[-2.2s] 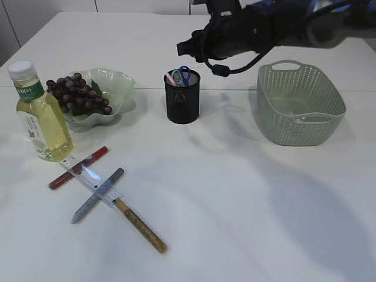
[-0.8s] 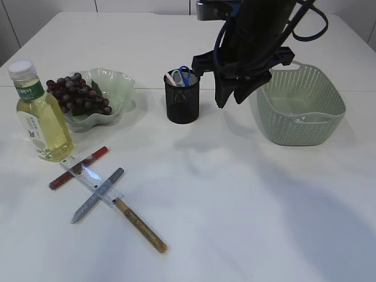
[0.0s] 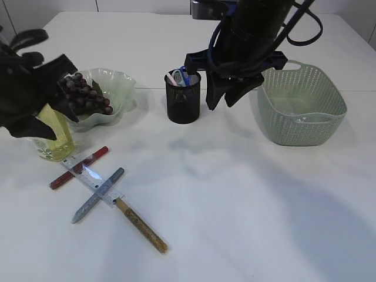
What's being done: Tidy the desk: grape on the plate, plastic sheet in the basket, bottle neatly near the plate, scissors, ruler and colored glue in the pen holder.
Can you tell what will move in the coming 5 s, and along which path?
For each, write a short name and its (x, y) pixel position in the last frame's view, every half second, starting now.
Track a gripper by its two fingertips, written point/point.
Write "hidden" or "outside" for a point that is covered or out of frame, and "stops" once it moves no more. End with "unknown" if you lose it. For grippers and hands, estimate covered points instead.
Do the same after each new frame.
robot's left gripper: (57, 134)/(76, 119) (72, 168)/(91, 154) (72, 174)/(89, 159) (77, 176)/(93, 161) (80, 183)/(101, 163) (85, 182)/(104, 162) (86, 184)/(105, 164) (86, 190)/(105, 170) (86, 191)/(105, 171) stops

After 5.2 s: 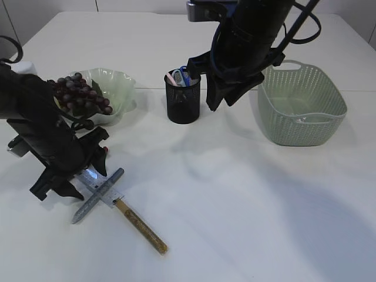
robot's left gripper: (87, 195)/(106, 175) (87, 196)/(106, 176) (87, 195)/(105, 177) (86, 198)/(104, 180) (87, 198)/(105, 180) (88, 197)/(104, 180) (90, 195)/(102, 182) (94, 189)/(104, 178) (93, 191)/(104, 180) (92, 191)/(105, 181) (91, 192)/(104, 184)

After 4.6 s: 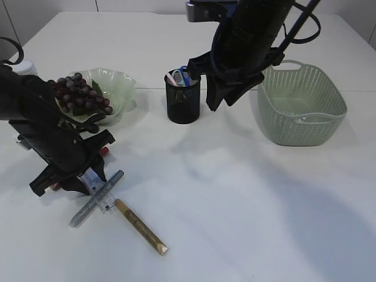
clear plastic ruler: (91, 181) (92, 183) (94, 179) (97, 176) (99, 178) (101, 159) (102, 148) (101, 148) (98, 156) (98, 163) (101, 165)
robot's left gripper: (92, 190)/(105, 181) (91, 193)/(104, 184) (96, 174)/(110, 166) (94, 178)/(109, 172) (96, 184)/(111, 179) (100, 161)/(115, 158) (98, 149)/(113, 148) (98, 150)/(113, 149) (93, 163)/(108, 163) (91, 168)/(107, 167) (93, 174)/(109, 173)
robot's right gripper: (211, 106)/(226, 102) (211, 106)/(226, 102) (211, 106)/(226, 102) (217, 104)/(233, 101) (239, 96)/(255, 94) (245, 95)/(260, 92) (262, 100)/(278, 97) (270, 102)/(286, 100) (267, 102)/(283, 101) stops

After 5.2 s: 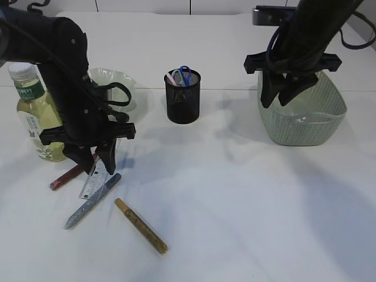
clear plastic ruler: (103, 167) (115, 140) (134, 112) (149, 88) (158, 64) (165, 42) (175, 35) (181, 32) (182, 34) (183, 37) (184, 40)
robot's left gripper: (98, 173)/(113, 172) (112, 148)/(127, 146) (132, 117)/(147, 115) (147, 92)/(160, 89) (160, 65)/(172, 61) (161, 29)/(173, 24) (178, 28)/(190, 25) (182, 34)/(194, 32) (184, 39)/(196, 38) (185, 49)/(197, 48) (186, 50)/(197, 49)
robot's right gripper: (265, 103)/(281, 102) (260, 112)/(276, 111) (265, 111)/(281, 110) (269, 110)/(284, 109) (269, 110)/(284, 109) (269, 110)/(284, 109) (270, 110)/(286, 108) (272, 110)/(287, 108) (274, 110)/(290, 108) stops

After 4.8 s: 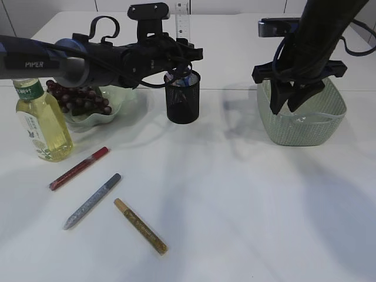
clear plastic ruler: (184, 39) (184, 42) (185, 82) (185, 85) stops
robot's left gripper: (186, 49)/(197, 49) (185, 51)/(198, 51) (185, 51)/(198, 51) (178, 19)/(193, 20) (144, 29)/(157, 31) (104, 85)/(119, 89) (101, 132)/(115, 136) (88, 154)/(100, 160) (79, 162)/(91, 168) (78, 167)/(90, 173) (88, 174)/(99, 180)
robot's right gripper: (275, 110)/(290, 108) (275, 110)/(290, 108) (275, 110)/(290, 108) (275, 110)/(291, 108) (275, 108)/(290, 107) (270, 109)/(286, 107) (258, 111)/(273, 110) (247, 117)/(263, 116) (268, 144)/(285, 142) (275, 141)/(292, 140) (276, 144)/(294, 142)

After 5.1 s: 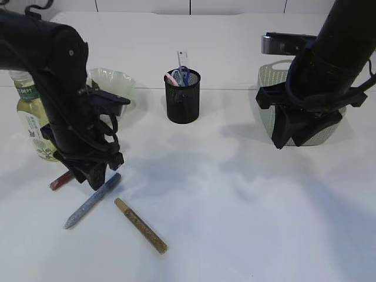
robot's left gripper: (89, 179)/(101, 185) (91, 181)/(105, 188) (81, 187)/(95, 193) (87, 189)/(101, 195) (91, 193)/(105, 200) (92, 197)/(106, 203) (91, 195)/(106, 202) (93, 196)/(106, 202) (94, 198)/(106, 204) (94, 201)/(106, 206) (96, 203)/(103, 206)

